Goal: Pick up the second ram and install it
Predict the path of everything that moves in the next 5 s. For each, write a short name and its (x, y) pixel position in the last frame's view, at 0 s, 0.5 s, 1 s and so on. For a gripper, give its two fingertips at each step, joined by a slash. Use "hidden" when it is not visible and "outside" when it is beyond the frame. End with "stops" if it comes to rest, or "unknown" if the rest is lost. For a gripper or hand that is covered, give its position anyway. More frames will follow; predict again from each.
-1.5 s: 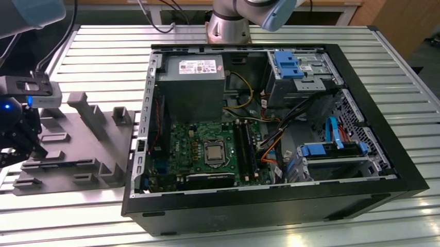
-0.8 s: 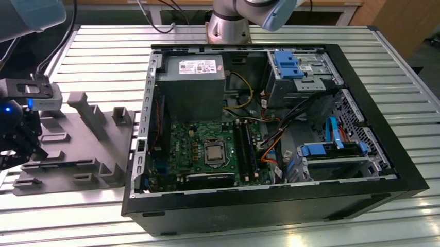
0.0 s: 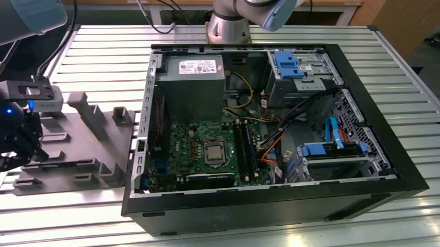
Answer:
gripper: (41, 159)/(40, 159) (41, 159)/(41, 160) (43, 160)/(43, 160) (45, 160)/(45, 160) (46, 160)/(45, 160) (47, 160)/(47, 161) stops

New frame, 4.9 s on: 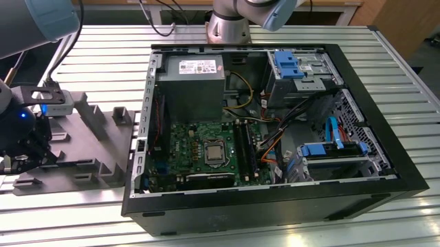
gripper: (50, 162)/(50, 162) (50, 161)/(50, 162) (52, 158)/(48, 166) (53, 154)/(47, 169) stops

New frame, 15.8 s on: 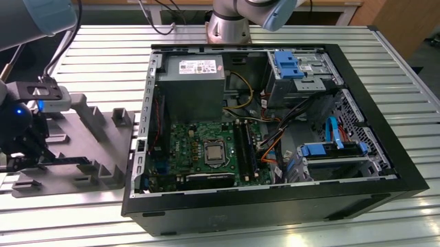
RAM stick: (52, 162) (52, 161) (52, 161) (51, 161) (51, 161) (50, 160) (50, 160) (50, 160) (49, 159) (47, 157) (44, 154)
gripper: (47, 160)/(47, 160) (47, 159)/(47, 160) (47, 159)/(46, 160) (46, 159)/(46, 160) (46, 159)/(46, 159) (46, 158)/(45, 159) (46, 158)/(45, 159) (46, 158)/(45, 159) (44, 157)/(44, 158) (42, 155)/(42, 156) (39, 152)/(39, 153)

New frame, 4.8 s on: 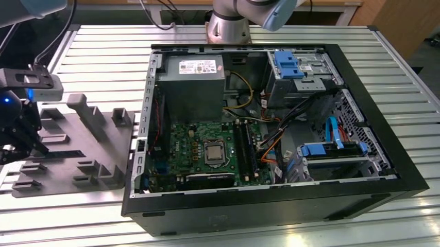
RAM stick: (45, 155) (43, 153) (40, 150) (38, 148) (35, 146) (33, 144) (32, 142) (30, 140) (28, 139) (25, 136) (21, 133)
gripper: (40, 153)/(40, 154) (37, 151)/(37, 151) (34, 148)/(34, 149) (31, 146)/(31, 147) (28, 143)/(28, 144) (25, 142)/(25, 142) (24, 140)/(23, 141) (21, 138)/(21, 139) (18, 135)/(18, 136) (15, 133)/(15, 133) (12, 130)/(12, 131)

